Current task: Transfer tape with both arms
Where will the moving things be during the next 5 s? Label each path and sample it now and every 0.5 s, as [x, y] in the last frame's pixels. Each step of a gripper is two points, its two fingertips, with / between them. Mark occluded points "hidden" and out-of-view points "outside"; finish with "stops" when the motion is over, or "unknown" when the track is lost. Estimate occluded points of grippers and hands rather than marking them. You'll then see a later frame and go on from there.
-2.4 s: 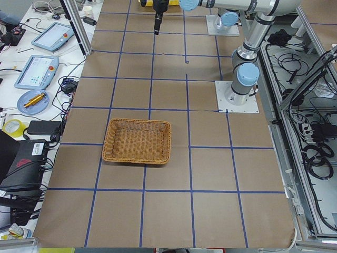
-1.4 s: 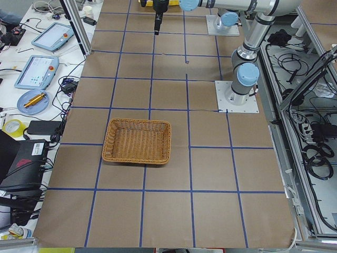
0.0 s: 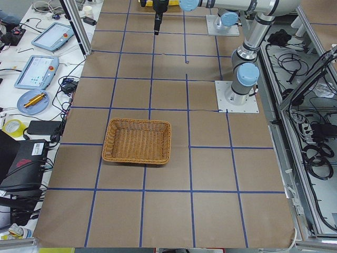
yellow tape roll: hidden hidden hidden hidden hidden hidden hidden hidden hidden [145, 13] [141, 24]
robot's right gripper: outside outside outside outside outside outside outside outside outside [151, 6]/[151, 5] [135, 30]/[137, 29]

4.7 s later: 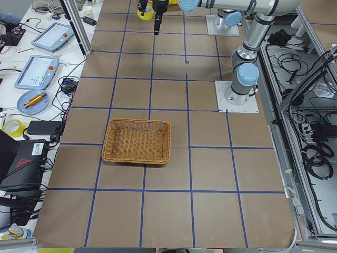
yellow tape roll: [145, 13] [138, 32] [134, 46] [133, 48] [133, 51] [133, 52] [133, 52] [133, 52] [131, 57] [130, 63] [128, 70]
robot's left gripper: [156, 35]/[158, 25] [156, 37]/[158, 26] [153, 42]/[155, 31] [154, 44]/[157, 33] [151, 46]/[154, 36] [143, 52]/[145, 41] [136, 53]/[137, 43] [131, 58]/[131, 49] [132, 59]/[132, 56] [128, 59]/[129, 56] [125, 76]/[126, 73]
robot's right gripper: [144, 17]/[145, 15] [132, 38]/[134, 37] [129, 51]/[131, 50] [127, 51]/[134, 48] [132, 27]/[138, 21] [152, 3]/outside [160, 0]/outside outside outside stops

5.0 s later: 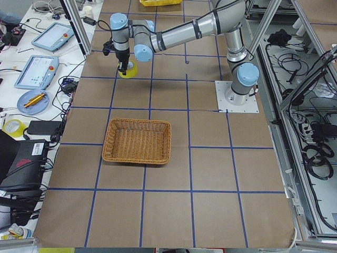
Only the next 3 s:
yellow tape roll: [128, 69] [131, 104] [133, 124] [133, 139] stops
robot's left gripper: [125, 75]/[126, 73] [126, 111]/[127, 108] [128, 136]/[130, 133] [126, 141]/[129, 136] [125, 99]/[129, 88] [140, 53]/[142, 43] [157, 36]/[158, 25]

